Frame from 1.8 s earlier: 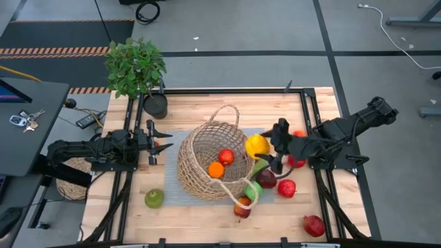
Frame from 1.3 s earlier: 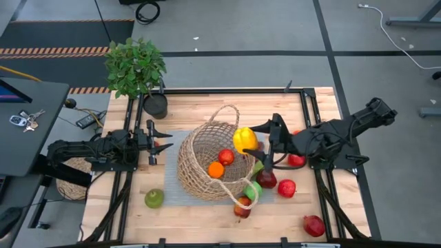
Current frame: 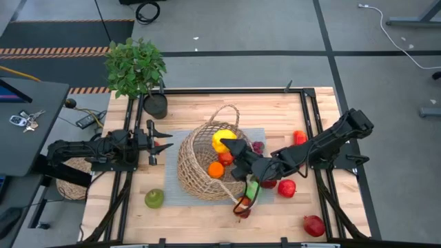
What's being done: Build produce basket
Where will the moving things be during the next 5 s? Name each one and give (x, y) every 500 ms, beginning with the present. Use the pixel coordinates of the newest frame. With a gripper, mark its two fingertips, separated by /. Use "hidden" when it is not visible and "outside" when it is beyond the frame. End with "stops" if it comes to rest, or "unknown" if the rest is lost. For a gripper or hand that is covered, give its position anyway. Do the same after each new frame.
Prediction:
yellow bell pepper: (224, 141) (221, 143) (218, 144) (218, 144) (218, 145) (217, 149) (211, 148) stops
robot's right gripper: (225, 147)/(221, 140) (224, 149)/(219, 142) (217, 153)/(220, 133) (215, 149)/(222, 135) (216, 152)/(224, 139) (212, 154)/(221, 143) (205, 156)/(211, 141) (206, 155)/(213, 138) (230, 150)/(237, 132) (263, 155)/(270, 139) (269, 167)/(273, 152)

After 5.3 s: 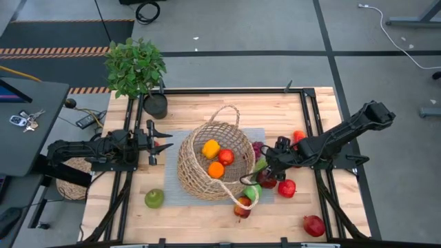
dark red apple: (267, 178) (267, 178) (267, 178) (267, 178) (268, 178) (269, 177) (272, 171) (272, 158) (271, 148) (267, 141) (254, 143)
bright green apple: (252, 192) (252, 192) (253, 191) (254, 192) (254, 194) (258, 197) (266, 207) (277, 218) (282, 218) (274, 216) (276, 204)
robot's right gripper: (269, 168)/(271, 153) (266, 175)/(270, 160) (263, 181)/(267, 165) (262, 180)/(267, 164) (258, 183)/(264, 166) (262, 182)/(268, 166) (264, 178)/(270, 164) (265, 161)/(271, 147) (263, 153)/(266, 137) (261, 147)/(265, 130) (245, 153)/(250, 135)

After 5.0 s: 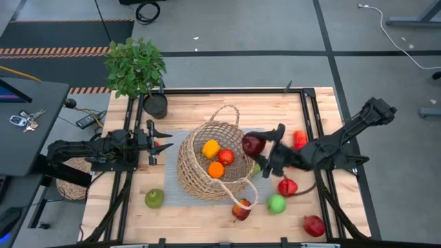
dark red apple: (254, 143) (249, 143) (248, 142) (242, 141) (229, 142) (217, 147) (210, 152) (205, 158) (207, 162) hidden hidden
robot's right gripper: (245, 153)/(250, 135) (240, 150)/(243, 142) (240, 150)/(243, 143) (233, 144)/(240, 127) (222, 152)/(226, 134) (207, 154)/(207, 137) (203, 161)/(201, 144) (199, 174)/(195, 159) (200, 178)/(196, 160) (221, 179)/(215, 158) (256, 183)/(257, 163)

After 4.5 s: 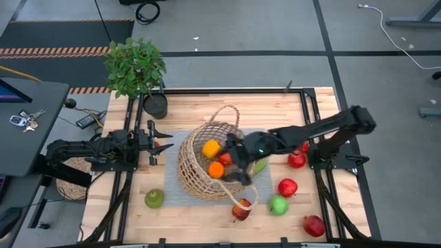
bright green apple: (278, 205) (278, 205) (278, 205) (278, 205) (278, 204) (280, 202) (282, 200) (281, 199) (278, 195) (277, 186) (266, 175)
robot's right gripper: (221, 179)/(215, 158) (256, 183)/(257, 163) (267, 209)/(270, 190) (271, 215)/(273, 197) (274, 214)/(275, 195) (280, 219)/(276, 198) (283, 212)/(275, 195) (283, 210)/(276, 195) (275, 210)/(270, 193) (271, 199)/(267, 180) (262, 183)/(261, 163)

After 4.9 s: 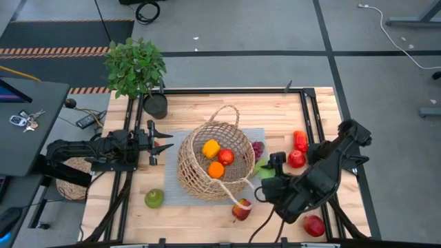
bright green apple: (269, 176) (251, 170) (232, 165) (228, 157) (225, 149) (229, 141) (232, 136) (228, 139) (223, 147) (221, 149) (219, 152)
robot's right gripper: (264, 187)/(262, 167) (241, 169)/(245, 148) (227, 179)/(224, 156) (222, 173)/(217, 152) (219, 161)/(217, 141) (228, 146)/(223, 132) (230, 146)/(224, 135) (220, 150)/(220, 131) (213, 152)/(220, 139) (205, 156)/(211, 144) (209, 157)/(212, 142)

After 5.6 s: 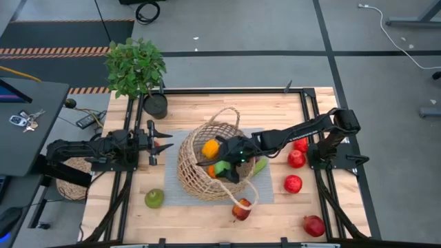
bright green apple: (223, 168) (220, 176) (216, 181) stops
robot's right gripper: (216, 177)/(216, 163) (219, 179)/(218, 162) (234, 191)/(231, 169) (248, 245)/(241, 220) outside/(241, 234) outside/(242, 229) (242, 231)/(238, 212) (241, 226)/(234, 207) (241, 221)/(238, 201) (245, 215)/(246, 196) (254, 214)/(254, 197)

